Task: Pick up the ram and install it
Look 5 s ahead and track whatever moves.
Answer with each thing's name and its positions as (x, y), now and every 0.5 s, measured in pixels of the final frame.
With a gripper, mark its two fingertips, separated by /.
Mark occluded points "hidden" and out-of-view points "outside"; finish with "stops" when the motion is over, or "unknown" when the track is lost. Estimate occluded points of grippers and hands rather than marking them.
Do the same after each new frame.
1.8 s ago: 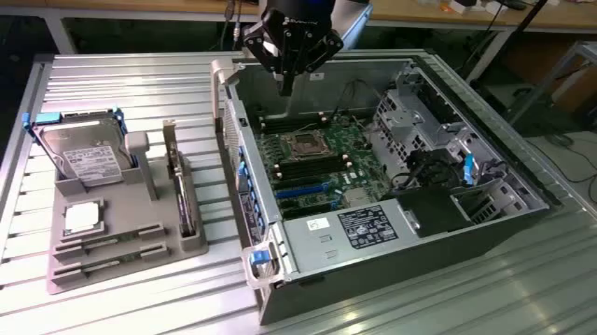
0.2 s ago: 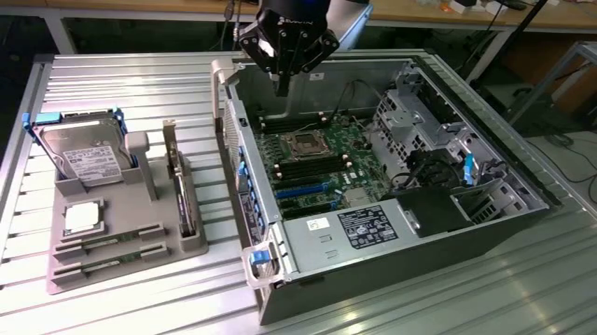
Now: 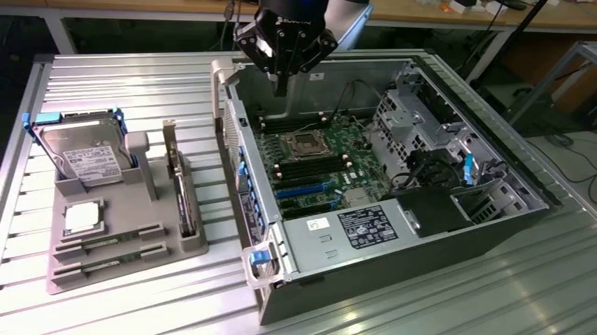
gripper: (280, 91)/(280, 92) (271, 92)/(271, 92) (264, 93)/(264, 93) (255, 93)/(254, 93) (249, 93)/(248, 94) (241, 94)/(240, 94) (231, 94)/(231, 94) (220, 95)/(220, 95) (211, 98)/(210, 98) (197, 102)/(196, 102) (182, 105)/(181, 106)

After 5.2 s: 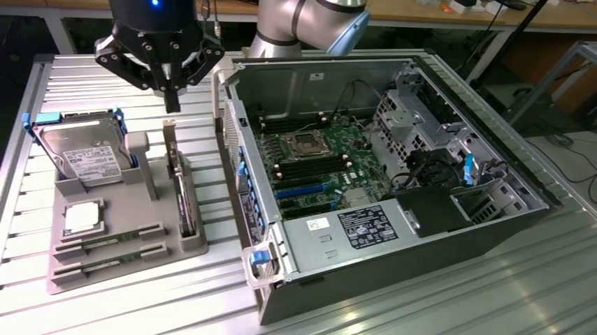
gripper: (178, 106)/(177, 106) (160, 110)/(160, 110) (145, 113)/(144, 113) (133, 115)/(132, 115) (120, 117)/(120, 117) (105, 119)/(105, 119) (96, 120)/(95, 121) stops

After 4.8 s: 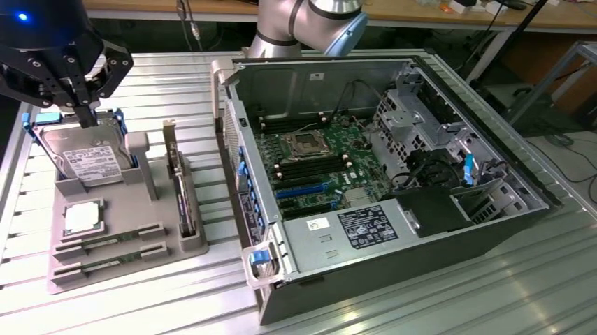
gripper: (94, 120)/(94, 121) (92, 121)/(91, 121) (90, 121)/(89, 121) (88, 122)/(87, 122) (85, 122)/(84, 123) (82, 123)/(82, 123) (80, 124)/(80, 124) (78, 125)/(78, 125) (77, 126)/(76, 126) stops

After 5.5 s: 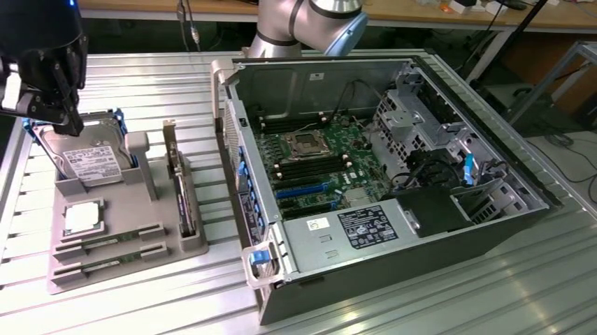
gripper: (73, 129)/(73, 129) (71, 130)/(71, 131) (70, 132)/(70, 132) (69, 133)/(69, 134) (69, 134)/(69, 135) (77, 135)/(77, 136) (78, 136)/(78, 136) (81, 141)/(81, 142) (84, 149)/(84, 149) (88, 160)/(89, 161) (92, 166)/(92, 170)

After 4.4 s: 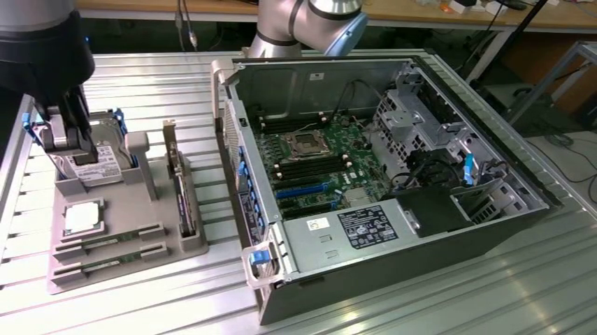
gripper: (88, 158)/(88, 159) (91, 165)/(91, 168) (94, 170)/(95, 179) (97, 176)/(98, 189) (100, 183)/(101, 196) (102, 188)/(102, 201) (103, 196)/(104, 209) (104, 205)/(105, 219) (105, 216)/(106, 230) (108, 230)/(109, 244) (110, 237)/(111, 251)

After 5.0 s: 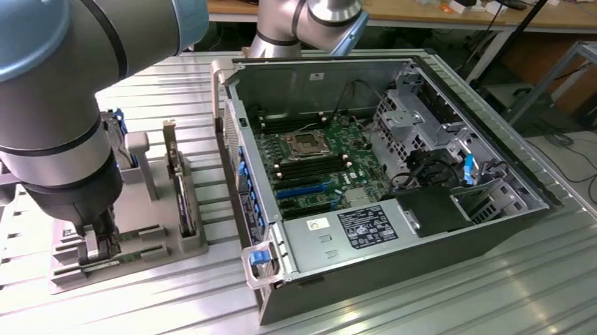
gripper: (110, 237)/(111, 251) (112, 242)/(113, 257) (115, 247)/(117, 261) (117, 250)/(119, 264) (119, 253)/(121, 267) (119, 253)/(121, 266) (120, 259)/(120, 261) (120, 259)/(120, 261) (119, 258)/(120, 261) (116, 257)/(116, 259) (112, 254)/(112, 257)

